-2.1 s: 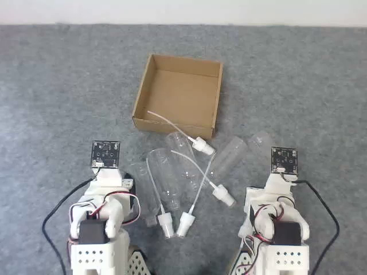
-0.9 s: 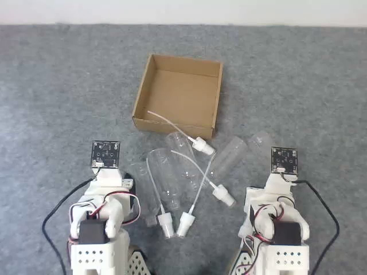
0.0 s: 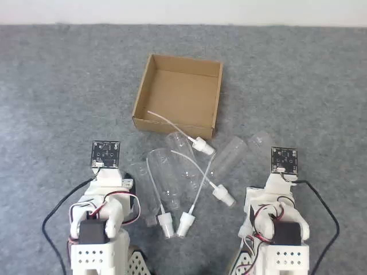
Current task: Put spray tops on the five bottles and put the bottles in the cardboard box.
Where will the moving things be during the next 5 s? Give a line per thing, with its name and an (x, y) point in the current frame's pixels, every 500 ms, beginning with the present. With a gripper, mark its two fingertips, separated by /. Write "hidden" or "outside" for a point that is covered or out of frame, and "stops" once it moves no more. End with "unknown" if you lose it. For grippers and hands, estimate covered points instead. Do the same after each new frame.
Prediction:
right gripper: (261, 188)/(267, 189) (261, 188)/(267, 189) (261, 188)/(267, 189) (261, 188)/(267, 189) (261, 188)/(267, 189) (263, 188)/(269, 189) (270, 180)/(276, 181) (277, 168)/(294, 167) (274, 162)/(308, 159) (269, 155)/(300, 149) (262, 154)/(291, 145)

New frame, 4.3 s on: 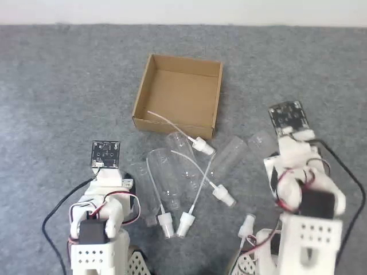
clear plastic bottle: (272, 158) hidden hidden hidden hidden (294, 147) (286, 148) (285, 149) (293, 152) (293, 167) (292, 175)
right gripper: (272, 156)/(304, 150) (265, 155)/(295, 146) (258, 154)/(286, 142) (258, 155)/(283, 143) (261, 154)/(282, 143) (274, 143)/(293, 139) (280, 135)/(298, 142) (287, 136)/(299, 151) (300, 140)/(305, 158) (302, 156)/(303, 175) (304, 155)/(306, 179)

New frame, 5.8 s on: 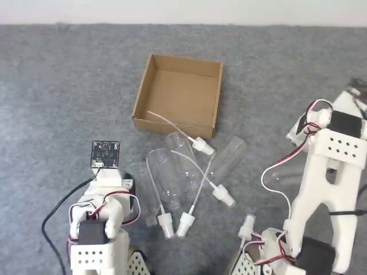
right gripper: (295, 154)/(315, 171) (290, 162)/(316, 164) (286, 176)/(307, 164) (285, 187)/(299, 167) (287, 195)/(293, 171) (285, 196)/(288, 171) (282, 191)/(293, 172) (282, 190)/(295, 171) (283, 189)/(297, 170) (287, 189)/(300, 170) (291, 192)/(301, 171)

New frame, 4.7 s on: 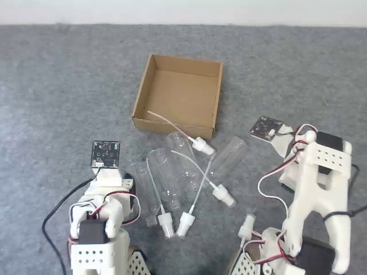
right gripper: (292, 191)/(303, 171) (290, 192)/(300, 172) (287, 195)/(294, 174) (287, 194)/(293, 176) (284, 193)/(295, 178) (277, 190)/(293, 179) (268, 189)/(284, 178) (267, 188)/(285, 176) stops

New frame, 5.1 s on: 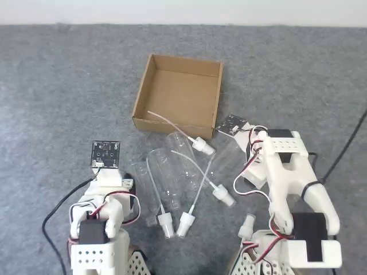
clear plastic bottle: (280, 184) hidden hidden hidden (270, 174) (275, 169) (282, 167) (287, 167) (294, 168) stops
left gripper: (119, 174)/(126, 174) (119, 174)/(126, 174) (119, 174)/(126, 174) (119, 174)/(126, 174) (119, 174)/(126, 174) (119, 174)/(126, 174) (113, 168)/(122, 167) (100, 152)/(111, 152) (91, 140)/(102, 141) (107, 137)/(117, 142) (137, 142)/(144, 150)
right gripper: (270, 187)/(284, 174) (268, 184)/(284, 172) (262, 172)/(281, 164) (258, 163)/(279, 159) (256, 154)/(280, 154) (260, 147)/(289, 149) (268, 144)/(300, 149) (276, 142)/(308, 149) (286, 143)/(316, 152) stops

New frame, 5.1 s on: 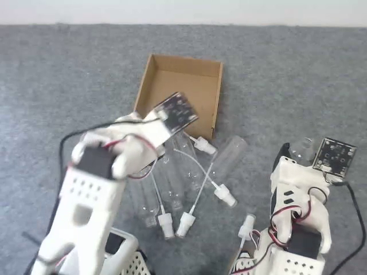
clear plastic bottle: (295, 168) (295, 168) (295, 168) (295, 168) (295, 168) (295, 168) (295, 168) (295, 168) (294, 168) (290, 167) (287, 166)
left gripper: (143, 143)/(150, 152) (161, 141)/(166, 152) (179, 139)/(181, 152) (197, 137)/(197, 151) (198, 138)/(197, 150) (199, 139)/(198, 150) (200, 137)/(199, 147) (201, 127)/(201, 135) (200, 116)/(201, 123) (192, 103)/(196, 109) (186, 95)/(192, 101)
right gripper: (288, 143)/(318, 153) (288, 143)/(318, 153) (288, 143)/(318, 153) (288, 143)/(318, 153) (288, 143)/(318, 153) (288, 143)/(318, 153) (288, 143)/(318, 153) (288, 143)/(318, 153) (287, 143)/(317, 152) (281, 142)/(312, 150) (277, 142)/(309, 148)

